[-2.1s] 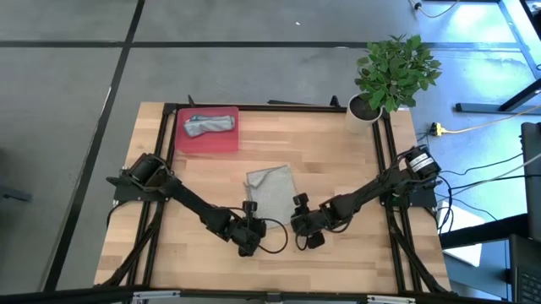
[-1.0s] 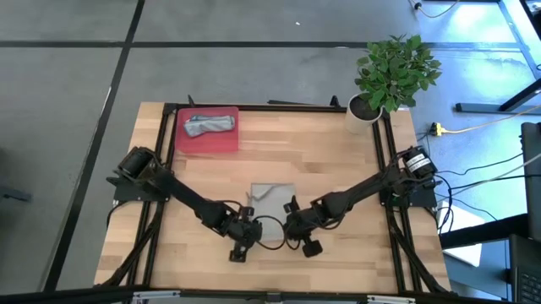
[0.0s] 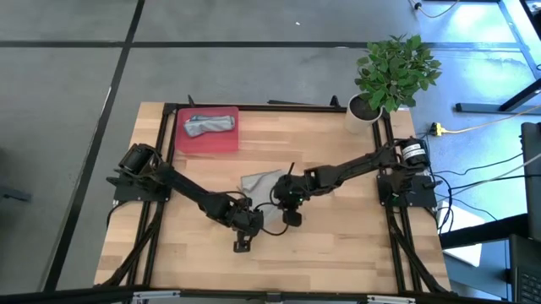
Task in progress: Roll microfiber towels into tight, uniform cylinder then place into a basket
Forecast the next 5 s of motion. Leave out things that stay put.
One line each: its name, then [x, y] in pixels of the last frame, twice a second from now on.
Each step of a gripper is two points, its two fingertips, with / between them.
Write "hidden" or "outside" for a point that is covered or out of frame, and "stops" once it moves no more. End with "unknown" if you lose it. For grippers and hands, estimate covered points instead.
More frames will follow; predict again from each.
robot's left gripper: [253, 233]/[253, 233] [253, 233]/[253, 233] [252, 222]/[252, 222] [248, 209]/[248, 209] [248, 210]/[248, 210] [248, 209]/[248, 209] [248, 209]/[248, 209] [248, 209]/[248, 209] [248, 207]/[249, 210] [249, 207]/[249, 212] [254, 214]/[253, 218]

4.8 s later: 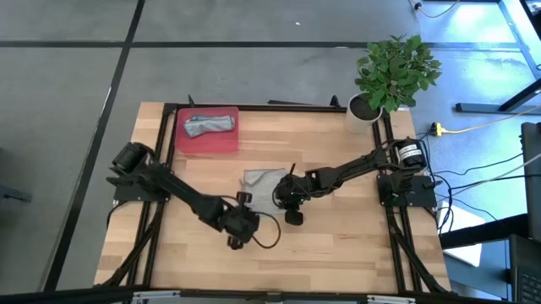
light gray microfiber towel: [266, 192] [266, 192] [266, 192] [266, 192] [266, 192] [266, 192] [266, 191] [265, 191] [265, 193] [267, 206] [267, 207]
robot's left gripper: [254, 217]/[253, 221] [253, 212]/[252, 216] [250, 213]/[250, 213] [250, 214]/[250, 214] [250, 214]/[250, 214] [251, 214]/[251, 214] [251, 214]/[251, 214] [251, 214]/[251, 214] [249, 218]/[249, 218] [245, 232]/[245, 232] [241, 230]/[241, 230]
robot's right gripper: [280, 208]/[280, 204] [280, 208]/[280, 204] [280, 208]/[280, 204] [284, 212]/[283, 208] [287, 223]/[286, 219] [285, 222]/[283, 216] [285, 222]/[282, 213] [285, 213]/[282, 204] [284, 212]/[284, 211] [284, 223]/[284, 223] [284, 217]/[284, 217]

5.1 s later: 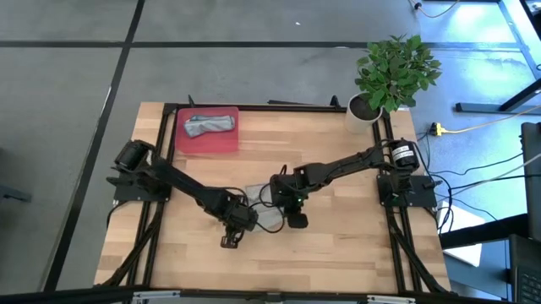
robot's left gripper: [241, 229]/[241, 229] [251, 210]/[251, 210] [253, 210]/[253, 210] [253, 212]/[253, 212] [254, 213]/[254, 213] [253, 213]/[253, 213] [254, 214]/[254, 214] [254, 214]/[254, 214] [251, 207]/[251, 207] [259, 210]/[259, 213] [259, 213]/[259, 217]
robot's right gripper: [285, 217]/[285, 216] [286, 216]/[286, 215] [286, 215]/[286, 215] [286, 210]/[286, 210] [292, 217]/[292, 217] [291, 215]/[291, 215] [286, 207]/[286, 207] [284, 199]/[284, 199] stops

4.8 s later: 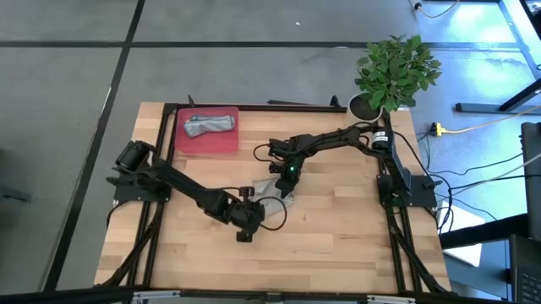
robot's left gripper: [259, 212]/[259, 216] [259, 215]/[259, 218] [260, 214]/[260, 217] [260, 211]/[261, 216] [258, 214]/[259, 219] [257, 216]/[258, 216] [257, 204]/[257, 204] [257, 197]/[257, 197] [255, 197]/[255, 197] [252, 200]/[252, 200] [250, 206]/[250, 206]
robot's right gripper: [283, 197]/[283, 197] [283, 197]/[283, 197] [283, 197]/[283, 197] [283, 197]/[283, 197] [283, 197]/[283, 197] [284, 198]/[284, 198] [285, 201]/[285, 201] [284, 201]/[284, 200] [281, 202]/[282, 199] [281, 189]/[282, 185] [282, 207]/[280, 201]

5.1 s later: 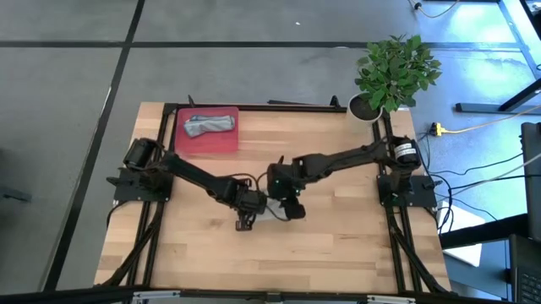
light gray microfiber towel: [269, 207] [265, 218] [263, 218] [261, 218] [260, 218] [260, 218] [259, 217] stops
robot's left gripper: [249, 210]/[249, 210] [244, 223]/[244, 223] [244, 224]/[244, 224] [244, 224]/[244, 224] [245, 222]/[245, 223] [243, 218]/[243, 223] [243, 230]/[242, 236] [246, 233]/[245, 238] [245, 231]/[244, 236] [242, 233]/[242, 234] [241, 234]/[241, 235]
robot's right gripper: [280, 209]/[279, 202] [286, 225]/[283, 218] [272, 238]/[269, 231] [273, 233]/[270, 226] [273, 234]/[270, 227] [272, 234]/[270, 227] [272, 234]/[270, 227] [272, 235]/[270, 228] [272, 235]/[270, 228] [272, 234]/[270, 227] [282, 236]/[278, 230]

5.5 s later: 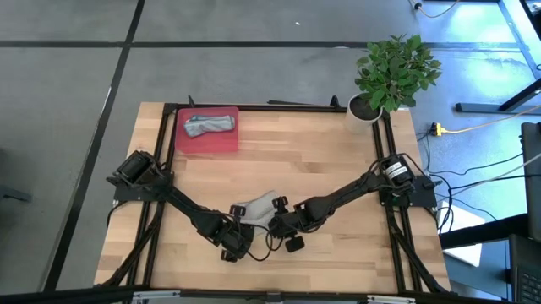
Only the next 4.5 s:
light gray microfiber towel: [256, 213] [256, 222] [256, 230] [257, 230] [257, 222] [257, 217] [256, 214] [255, 221] [253, 226] [252, 226]
robot's left gripper: [241, 235]/[241, 235] [240, 237]/[240, 237] [238, 246]/[238, 246] [237, 248]/[237, 248] [238, 245]/[238, 245] [238, 243]/[238, 243] [238, 242]/[238, 242] [235, 249]/[235, 249] [236, 256]/[236, 256] [238, 257]/[238, 257]
robot's right gripper: [278, 228]/[276, 221] [279, 230]/[279, 229] [279, 243]/[279, 243] [276, 234]/[276, 234] [271, 222]/[271, 222] [263, 209]/[263, 208] [259, 205]/[259, 205] [259, 216]/[259, 216] [260, 224]/[260, 224] [254, 219]/[254, 219]

